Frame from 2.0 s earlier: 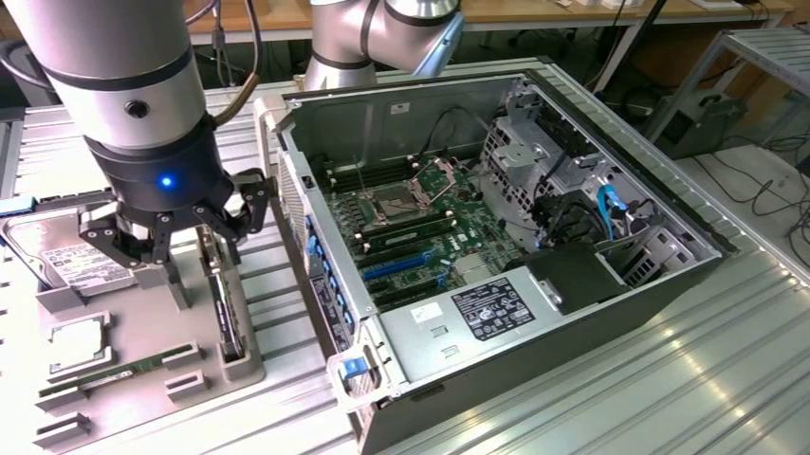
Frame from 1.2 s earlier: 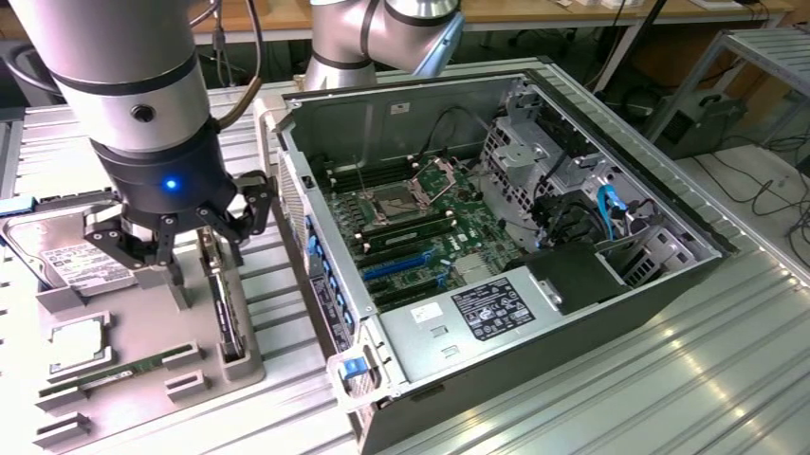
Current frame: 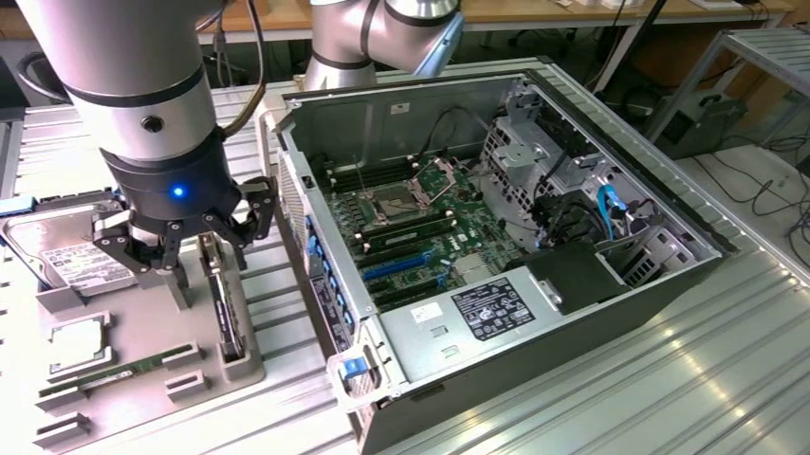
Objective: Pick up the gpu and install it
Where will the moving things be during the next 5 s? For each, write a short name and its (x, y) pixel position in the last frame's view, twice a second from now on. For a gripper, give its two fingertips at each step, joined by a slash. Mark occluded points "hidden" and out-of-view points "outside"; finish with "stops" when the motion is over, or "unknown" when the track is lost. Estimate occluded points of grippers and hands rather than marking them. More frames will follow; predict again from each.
gripper: (239, 265)/(187, 281) (241, 269)/(189, 285) (241, 271)/(190, 287) (242, 273)/(191, 289) (242, 275)/(191, 291) (243, 277)/(192, 293) (243, 278)/(193, 294) (243, 279)/(193, 295) (243, 282)/(194, 297) (245, 287)/(196, 302) (245, 289)/(197, 305)

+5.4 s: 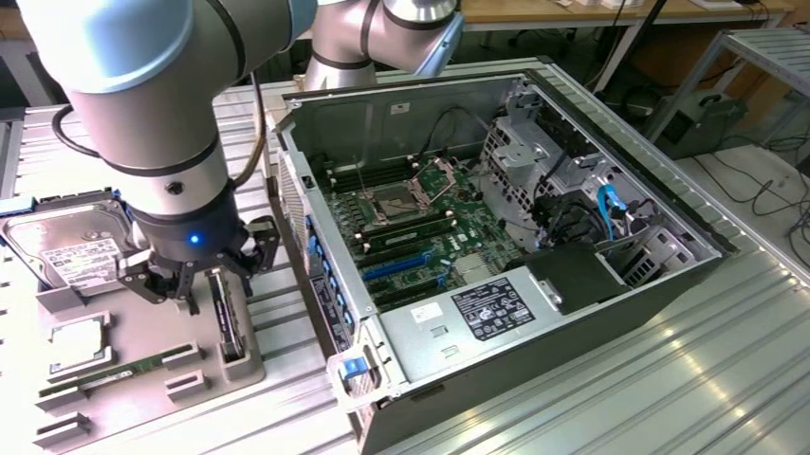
gripper: (246, 292)/(198, 307) (246, 294)/(199, 309) (247, 296)/(200, 312) (247, 298)/(201, 314) (244, 301)/(206, 314) (242, 303)/(209, 313) (242, 304)/(209, 313) (238, 305)/(213, 312) (234, 306)/(218, 311) (234, 304)/(217, 309) (231, 296)/(214, 300)

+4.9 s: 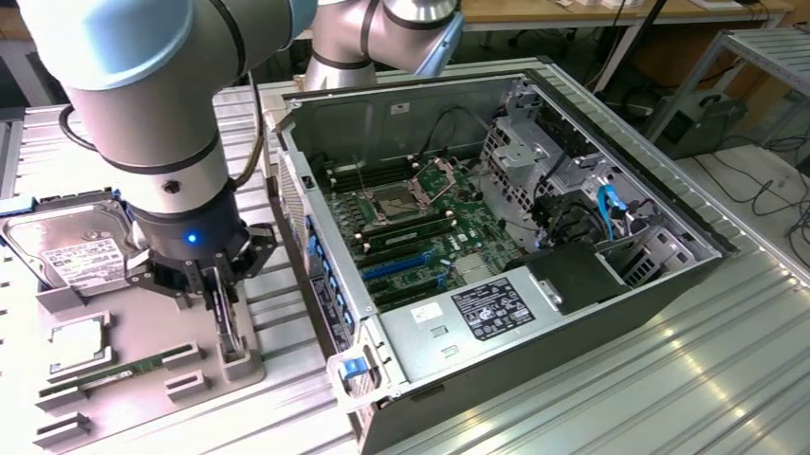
graphics card: (220, 294) (218, 287) (218, 284) (218, 283) stops
gripper: (232, 298)/(215, 303) (229, 290)/(212, 295) (228, 287)/(211, 292) (228, 286)/(210, 291) stops

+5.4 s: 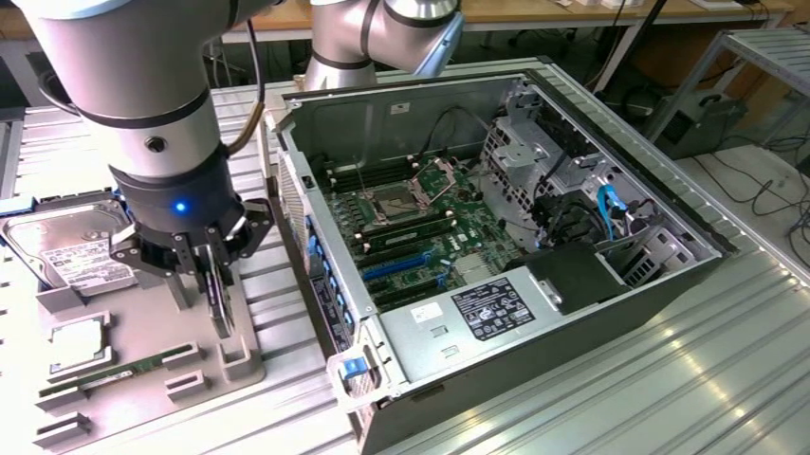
graphics card: (215, 277) (214, 276) (213, 274) (212, 272) (211, 269) (210, 267) (210, 264) (209, 261) (208, 259) (207, 256) (206, 252)
gripper: (226, 280)/(208, 285) (226, 279)/(207, 284) (225, 277)/(207, 282) (225, 275)/(206, 280) (224, 273)/(205, 278) (223, 271)/(204, 276) (223, 268)/(204, 273) (222, 266)/(203, 271) (221, 263)/(202, 268) (220, 259)/(200, 264) (218, 256)/(199, 260)

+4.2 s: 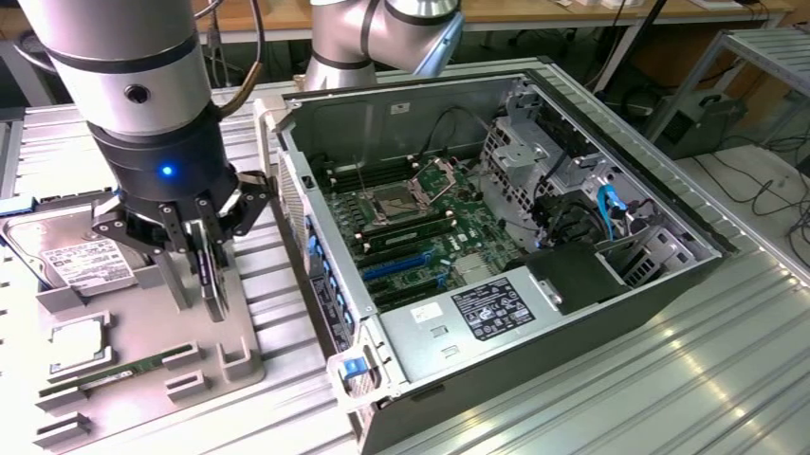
graphics card: (208, 258) (206, 254) (205, 250) (204, 246) (202, 243) (201, 239) (199, 234) (197, 229) (196, 224) (194, 219) (192, 214)
gripper: (220, 262)/(201, 266) (219, 257)/(199, 262) (218, 254)/(198, 259) (217, 250)/(197, 255) (216, 246)/(195, 251) (215, 243)/(194, 248) (213, 238)/(192, 243) (212, 234)/(191, 239) (210, 229)/(189, 234) (209, 224)/(187, 229) (207, 219)/(185, 224)

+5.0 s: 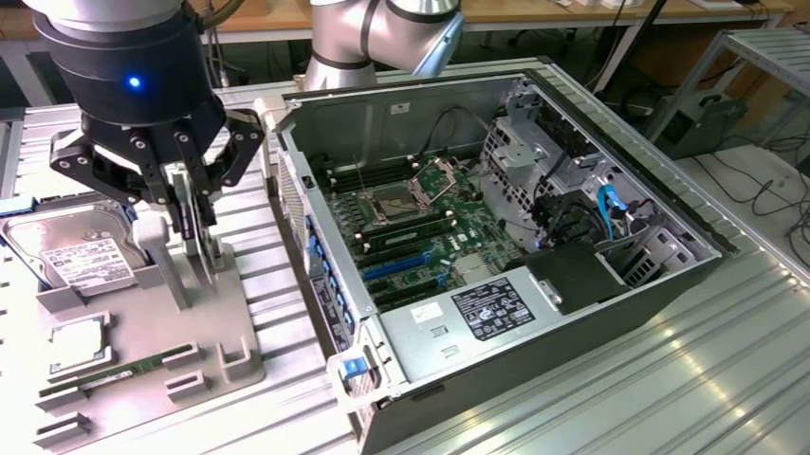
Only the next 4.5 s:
graphics card: (192, 214) (189, 206) (186, 198) (183, 189) (180, 181) (177, 173) (173, 164) stops
gripper: (207, 219)/(185, 224) (205, 212)/(182, 217) (203, 205)/(179, 209) (200, 195)/(175, 199) (197, 186)/(172, 190) (194, 178)/(169, 183) (192, 170)/(166, 175) stops

